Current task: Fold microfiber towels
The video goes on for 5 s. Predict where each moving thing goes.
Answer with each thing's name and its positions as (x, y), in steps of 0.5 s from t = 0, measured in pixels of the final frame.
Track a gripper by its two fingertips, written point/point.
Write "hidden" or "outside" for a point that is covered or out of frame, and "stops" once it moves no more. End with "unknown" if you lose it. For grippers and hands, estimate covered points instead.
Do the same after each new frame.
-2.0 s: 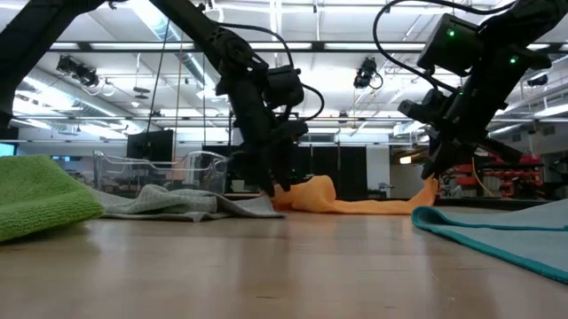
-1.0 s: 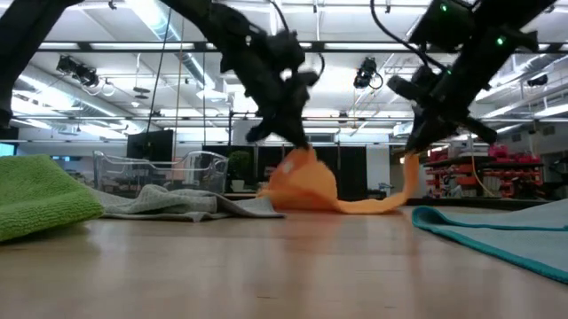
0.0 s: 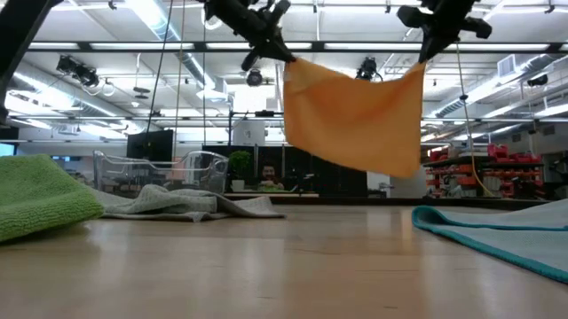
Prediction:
orange microfiber towel: (355, 120) (355, 151) (356, 182) (355, 197) (355, 198) (357, 195) (356, 194) (355, 194) (355, 192) (353, 191) (342, 191)
robot's left gripper: (293, 62)/(294, 62) (300, 95)/(301, 95) (291, 128)/(291, 128) (276, 170)/(276, 170) (285, 158)/(285, 158) (285, 164)/(285, 163) (278, 170)/(278, 170) (277, 171)/(277, 171) (276, 171)/(277, 171) (276, 172)/(278, 170) (280, 162)/(281, 161)
robot's right gripper: (423, 60)/(423, 60) (415, 81)/(415, 81) (434, 129)/(434, 129) (447, 150)/(447, 150) (440, 148)/(440, 148) (424, 147)/(424, 147) (412, 159)/(412, 159) (403, 164)/(403, 164) (396, 157)/(404, 159) (399, 144)/(412, 148) (392, 139)/(403, 144)

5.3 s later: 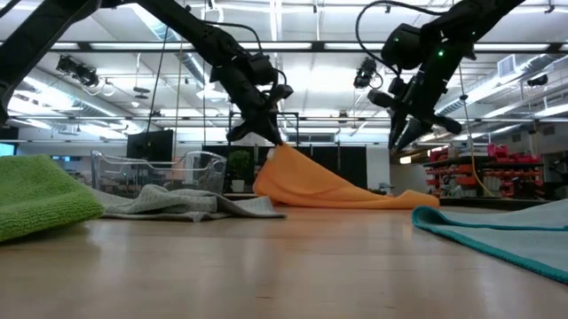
orange microfiber towel: (335, 191) (334, 191) (334, 191) (338, 192) (342, 191) (345, 186) (346, 184) (349, 183) (351, 181) (353, 179) (360, 178)
robot's left gripper: (280, 145)/(282, 143) (280, 146)/(281, 146) (279, 147)/(279, 147) (279, 148)/(279, 147) (294, 140)/(294, 140) (322, 116)/(322, 116) (326, 111)/(327, 111) (333, 105)/(333, 105) (337, 100)/(338, 100) (337, 100)/(337, 99) (319, 94)/(321, 89)
robot's right gripper: (389, 149)/(395, 151) (398, 193)/(399, 193) (384, 185)/(384, 185) (419, 209)/(419, 209) (379, 157)/(380, 157) (331, 134)/(336, 137) (322, 117)/(332, 127) (321, 119)/(333, 129) (325, 123)/(334, 131) (333, 124)/(333, 125) (360, 107)/(360, 107)

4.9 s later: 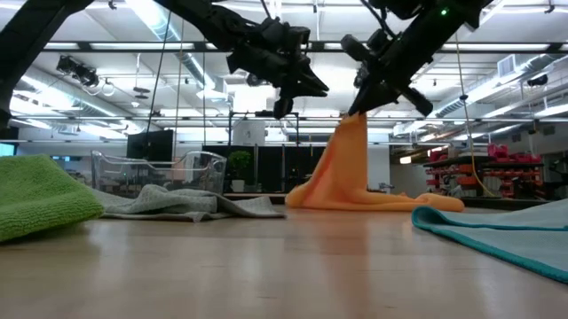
orange microfiber towel: (358, 180) (367, 168) (366, 162) (368, 160) (372, 159) (376, 157) (381, 152) (379, 147) (380, 141) (391, 139) (398, 139)
robot's left gripper: (327, 93)/(328, 88) (295, 132)/(298, 128) (312, 148)/(317, 147) (328, 147)/(337, 145) (318, 140)/(326, 139) (341, 126)/(345, 123) (348, 114)/(353, 111) (358, 110)/(366, 101) (349, 114)/(357, 108) (353, 106)/(356, 104) (361, 100)/(367, 91)
robot's right gripper: (353, 113)/(354, 113) (368, 85)/(368, 85) (356, 69)/(356, 69) (354, 65)/(354, 65) (355, 60)/(355, 60) (365, 51)/(365, 51) (368, 42)/(368, 42) (364, 34)/(364, 34) (369, 15)/(369, 15) (372, 10)/(372, 10) (372, 10)/(372, 10)

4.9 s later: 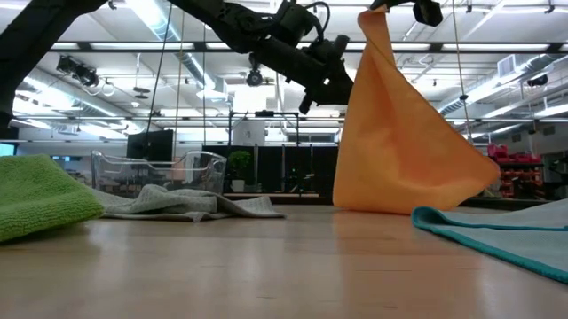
orange microfiber towel: (398, 139) (399, 138) (407, 142) (450, 142) (452, 141) (454, 140) (453, 140) (452, 141) (446, 143) stops
robot's left gripper: (359, 102)/(365, 95) (368, 101)/(375, 89) (380, 96)/(383, 81) (386, 98)/(389, 84) (397, 97)/(401, 82) (414, 101)/(416, 84) (410, 114)/(416, 101) (421, 110)/(425, 93) (412, 121)/(419, 110) (421, 116)/(428, 103) (414, 113)/(419, 97)
robot's right gripper: (372, 10)/(372, 11) (372, 7)/(372, 7) (399, 2)/(399, 2) (453, 6)/(453, 6) (460, 11)/(460, 11) (469, 5)/(469, 5) (470, 6)/(470, 6) (456, 6)/(456, 6) (445, 1)/(445, 1) (436, 3)/(436, 3) (435, 5)/(435, 5)

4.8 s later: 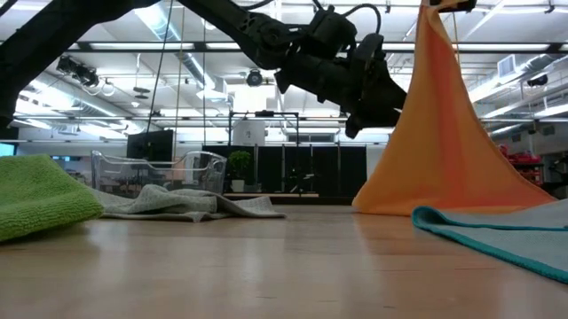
orange microfiber towel: (443, 145) (443, 145) (443, 146) (441, 147) (439, 150) (437, 154) (435, 155) (433, 153) stops
robot's left gripper: (414, 122)/(420, 107) (418, 100)/(423, 83) (415, 105)/(423, 97) (394, 115)/(395, 115) (404, 108)/(406, 103) (380, 131)/(384, 121) (392, 129)/(398, 116) (382, 136)/(393, 128) (377, 135)/(388, 129) (381, 125)/(385, 123) (388, 122)/(391, 120)
robot's right gripper: (435, 5)/(435, 5) (434, 4)/(434, 4) (427, 2)/(427, 2) (427, 1)/(427, 1) (415, 21)/(415, 21) (412, 30)/(412, 30) (404, 30)/(404, 30) (396, 23)/(396, 23) (397, 13)/(397, 13) stops

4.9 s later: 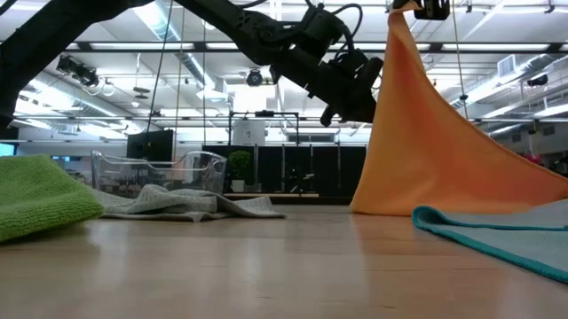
orange microfiber towel: (433, 150) (433, 149) (432, 149) (432, 149) (431, 149) (431, 149) (422, 144) (393, 127) (374, 107) (364, 107) (350, 117)
robot's left gripper: (387, 122)/(388, 121) (382, 127)/(391, 119) (382, 123)/(392, 115) (385, 128)/(395, 120) (382, 132)/(392, 124) (387, 125)/(389, 123) (362, 122)/(362, 122) (328, 78)/(328, 78) (302, 36)/(302, 36) (292, 26)/(293, 26) (280, 44)/(280, 44)
robot's right gripper: (396, 9)/(396, 9) (396, 9)/(396, 9) (391, 6)/(391, 6) (392, 4)/(392, 4) (392, 4)/(392, 4) (392, 4)/(392, 4) (395, 5)/(395, 5) (418, 17)/(418, 17) (421, 19)/(421, 19) (405, 15)/(405, 15) (393, 57)/(393, 57)

